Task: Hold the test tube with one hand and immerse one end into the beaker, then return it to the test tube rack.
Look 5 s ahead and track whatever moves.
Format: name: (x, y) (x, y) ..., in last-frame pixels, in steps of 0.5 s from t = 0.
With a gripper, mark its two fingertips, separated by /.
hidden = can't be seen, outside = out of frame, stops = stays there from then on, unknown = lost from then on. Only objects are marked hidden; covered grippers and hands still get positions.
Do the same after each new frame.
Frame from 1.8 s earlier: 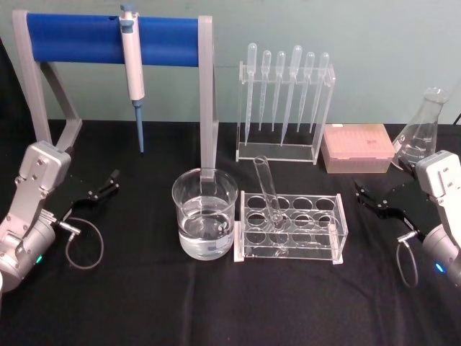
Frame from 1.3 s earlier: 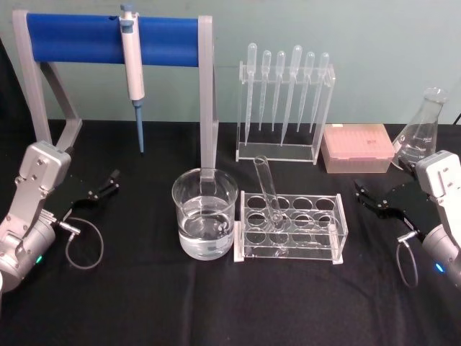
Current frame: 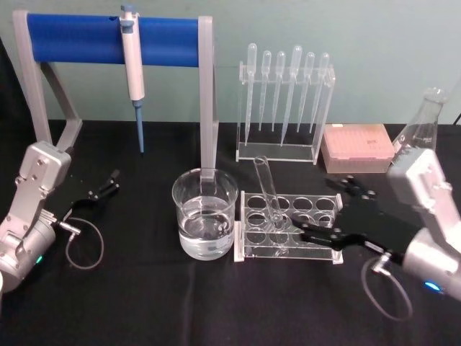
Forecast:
clear glass test tube: (272, 205) (272, 205) (273, 202) (282, 186) (290, 172) (295, 162) (298, 153) stops
robot's right gripper: (293, 221)/(325, 184) (256, 217)/(284, 178) (251, 202)/(270, 176) (258, 192)/(265, 183) (284, 146)/(292, 139) (286, 141)/(294, 134) stops

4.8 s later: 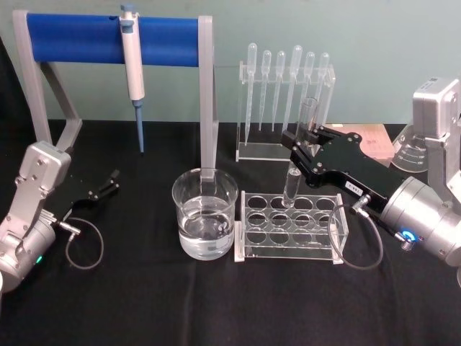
clear glass test tube: (299, 153) (299, 153) (299, 153) (299, 153) (292, 148) (232, 130) (214, 163) (206, 184) (206, 188) stops
robot's right gripper: (286, 140)/(295, 133) (286, 140)/(295, 133) (286, 140)/(295, 133) (286, 140)/(295, 133) (277, 134)/(286, 127) (216, 116)/(224, 109) (195, 152)/(202, 145) (191, 181)/(197, 173) stops

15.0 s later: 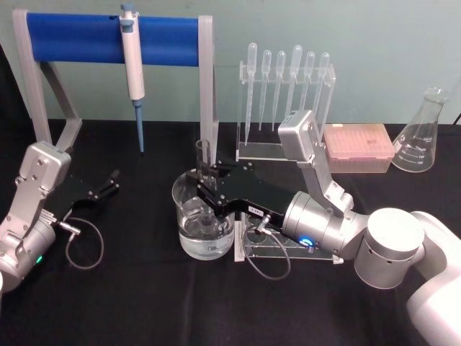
clear glass test tube: (206, 187) (206, 186) (208, 168) (230, 123) (278, 130) (291, 165) (285, 177) (280, 189) (276, 198) (274, 202) (274, 203)
robot's right gripper: (191, 179)/(198, 171) (191, 179)/(198, 171) (191, 159)/(199, 151) (214, 103)/(223, 94) (270, 122)/(279, 113) (279, 157)/(287, 149) (270, 166)/(278, 158) (266, 182)/(274, 174) (264, 199)/(276, 186) (321, 215)/(353, 191) (375, 206)/(420, 191)

